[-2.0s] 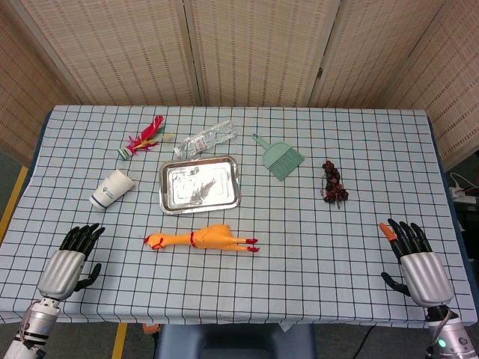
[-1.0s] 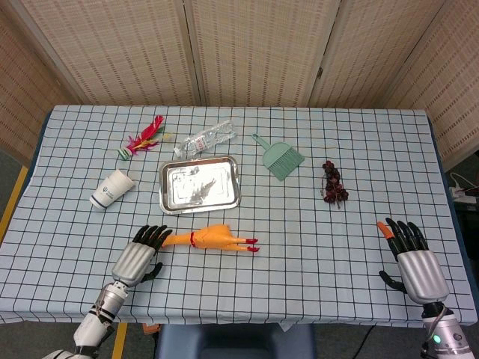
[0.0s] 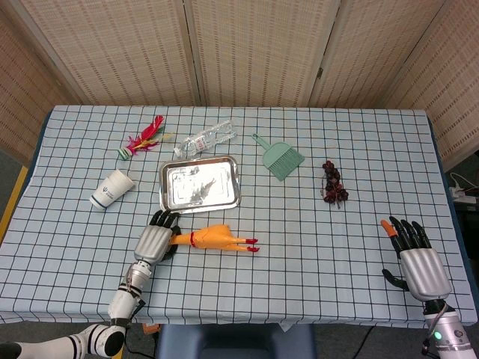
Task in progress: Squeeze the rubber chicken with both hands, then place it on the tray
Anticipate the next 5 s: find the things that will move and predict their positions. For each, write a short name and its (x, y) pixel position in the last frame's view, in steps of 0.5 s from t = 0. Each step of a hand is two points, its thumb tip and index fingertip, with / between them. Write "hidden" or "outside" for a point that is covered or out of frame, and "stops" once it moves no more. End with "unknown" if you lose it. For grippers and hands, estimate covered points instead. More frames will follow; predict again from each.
orange rubber chicken: (204, 239) (207, 238) (205, 239) (207, 237) (209, 234) (219, 239) (226, 242) (227, 243) (226, 241) stops
left robot hand: (176, 244)/(179, 215) (176, 244)/(179, 230) (172, 246)/(174, 233) (172, 246)/(175, 233) (173, 248)/(175, 235) (182, 252)/(184, 239) (189, 255)/(191, 242) (191, 255)/(194, 241) (190, 253)/(192, 240) stops
right robot hand: (383, 271)/(382, 221) (383, 272)/(382, 222) (382, 274)/(380, 224) (370, 275)/(366, 225) (339, 275)/(330, 226) (297, 259)/(282, 210) (257, 255)/(242, 206) (233, 259)/(219, 213) (231, 254)/(220, 221) (224, 250)/(217, 225) (226, 254)/(213, 219)

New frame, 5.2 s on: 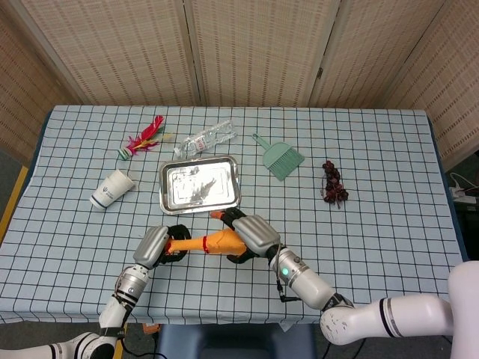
orange rubber chicken: (223, 243) (222, 243) (222, 244) (220, 242) (219, 241) (218, 242) (215, 232) (211, 218) (208, 190) (206, 183) (205, 185)
left robot hand: (186, 252)/(189, 239) (184, 251)/(187, 238) (186, 252)/(189, 239) (186, 251)/(189, 238) (184, 249)/(187, 236) (181, 248)/(185, 234) (178, 239)/(181, 226) (174, 224)/(177, 210) (175, 199)/(176, 185) (174, 194)/(176, 170) (174, 193)/(176, 159)
right robot hand: (228, 257)/(211, 215) (234, 262)/(215, 212) (234, 259)/(219, 219) (225, 253)/(218, 229) (224, 252)/(215, 225) (231, 258)/(215, 216) (255, 263)/(237, 207) (304, 267)/(289, 209) (322, 267)/(308, 210) (326, 267)/(313, 210) (329, 268)/(317, 210)

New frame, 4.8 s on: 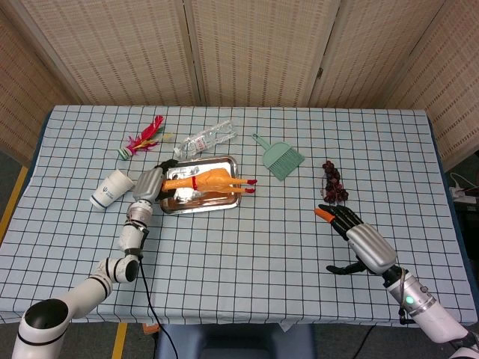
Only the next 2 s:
orange rubber chicken: (206, 182) (204, 188) (202, 189) (200, 193) (199, 196)
left robot hand: (174, 193)/(177, 162) (172, 193)/(173, 154) (172, 196)/(174, 159) (169, 207)/(174, 168) (170, 211)/(178, 176)
right robot hand: (327, 268)/(315, 210) (331, 268)/(320, 210) (334, 268)/(323, 210) (335, 271)/(325, 212) (337, 273)/(328, 212)

